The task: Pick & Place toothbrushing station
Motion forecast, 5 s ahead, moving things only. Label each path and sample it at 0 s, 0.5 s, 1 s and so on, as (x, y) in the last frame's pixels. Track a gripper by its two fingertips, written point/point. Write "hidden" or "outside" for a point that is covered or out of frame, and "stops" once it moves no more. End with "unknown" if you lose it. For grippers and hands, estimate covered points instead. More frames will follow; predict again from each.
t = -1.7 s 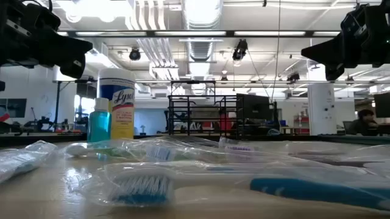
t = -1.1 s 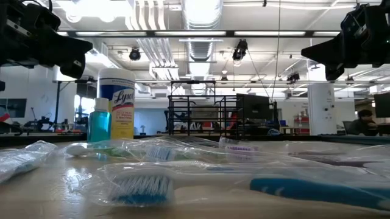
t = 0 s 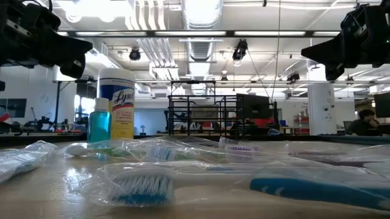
robot's left gripper: (86, 47)/(86, 47) (86, 47)/(86, 47) (86, 47)/(86, 47) (86, 47)/(86, 47) (89, 34)/(88, 34) (94, 2)/(94, 2) (108, 19)/(108, 19) (114, 55)/(114, 52) (115, 80)/(109, 75) (111, 98)/(103, 97) (112, 106)/(104, 107)

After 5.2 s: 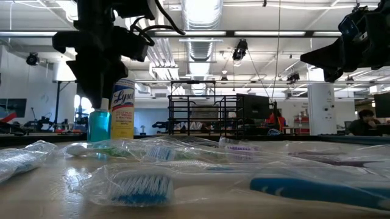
small blue mouthwash bottle: (99, 125) (99, 125) (116, 81) (101, 63) (117, 47) (117, 48) (122, 31) (153, 8) (184, 33) (203, 56) (201, 77)
robot's left gripper: (111, 107)/(104, 107) (109, 106)/(106, 106) (115, 62)/(110, 60) (94, 49)/(88, 43) (103, 40)/(98, 33) (101, 47)/(96, 42) (106, 22)/(101, 16) outside (182, 12)/(181, 9) (193, 45)/(191, 44) (194, 59)/(192, 60)

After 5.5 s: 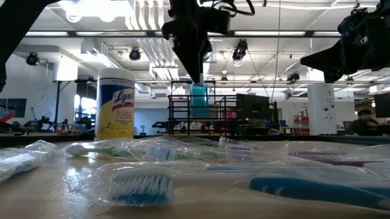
small blue mouthwash bottle: (199, 97) (199, 112) (199, 118) stops
robot's left gripper: (194, 80)/(192, 80) (194, 94)/(192, 95) (195, 101)/(193, 102) (198, 101)/(195, 102) (202, 93)/(200, 93) (187, 41)/(185, 38) outside outside (110, 19)/(110, 19) (98, 24)/(98, 24) (98, 45)/(98, 45)
robot's right gripper: (300, 61)/(300, 62) (300, 61)/(300, 61) (300, 61)/(300, 61) (300, 61)/(300, 61) (300, 61)/(300, 62) (300, 62)/(300, 63) (300, 62)/(300, 63) (300, 63)/(300, 63) (300, 63)/(300, 63) (300, 62)/(300, 63) (300, 49)/(300, 49)

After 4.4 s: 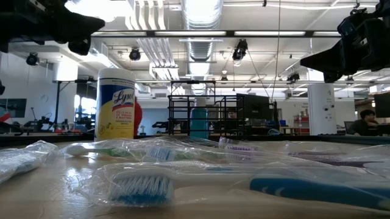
robot's left gripper: (100, 25)/(100, 25) (98, 44)/(98, 44) (99, 51)/(98, 51) (100, 57)/(100, 56) (100, 62)/(99, 62) (100, 62)/(99, 61) (98, 65)/(97, 65) (97, 68)/(96, 68) stops
robot's right gripper: (300, 63)/(300, 63) (300, 53)/(300, 53) (303, 13)/(302, 13) outside outside outside outside outside outside outside outside

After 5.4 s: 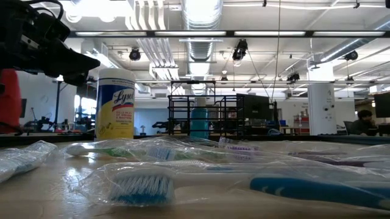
small blue mouthwash bottle: hidden hidden hidden hidden hidden (333, 3) (292, 0) (256, 13) (227, 33) (218, 56) (213, 71)
robot's left gripper: (97, 68)/(96, 68) (97, 68)/(96, 68) (97, 69)/(96, 69) (97, 70)/(96, 70) (98, 71)/(97, 71) (99, 71)/(99, 71) (100, 72)/(99, 71) (100, 72)/(99, 72) (99, 73)/(99, 73) (99, 75)/(98, 74) (99, 76)/(98, 76)
robot's right gripper: outside outside outside outside outside outside/(355, 4) outside outside (232, 15)/(230, 18) (220, 39)/(217, 41) (216, 55)/(212, 57)

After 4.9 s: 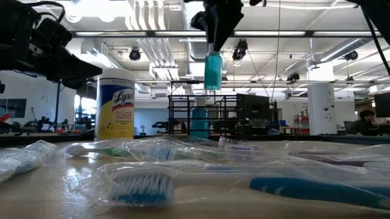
small blue mouthwash bottle: (213, 68) (214, 82) (211, 99) (213, 113) (216, 120) stops
robot's right gripper: (215, 51)/(211, 53) (215, 64)/(211, 66) (212, 80)/(208, 81) (214, 97)/(210, 98) (216, 104)/(212, 105) (217, 90)/(209, 93) (213, 4)/(209, 11) outside (283, 18)/(279, 23) (292, 31)/(288, 34) (295, 4)/(292, 7)

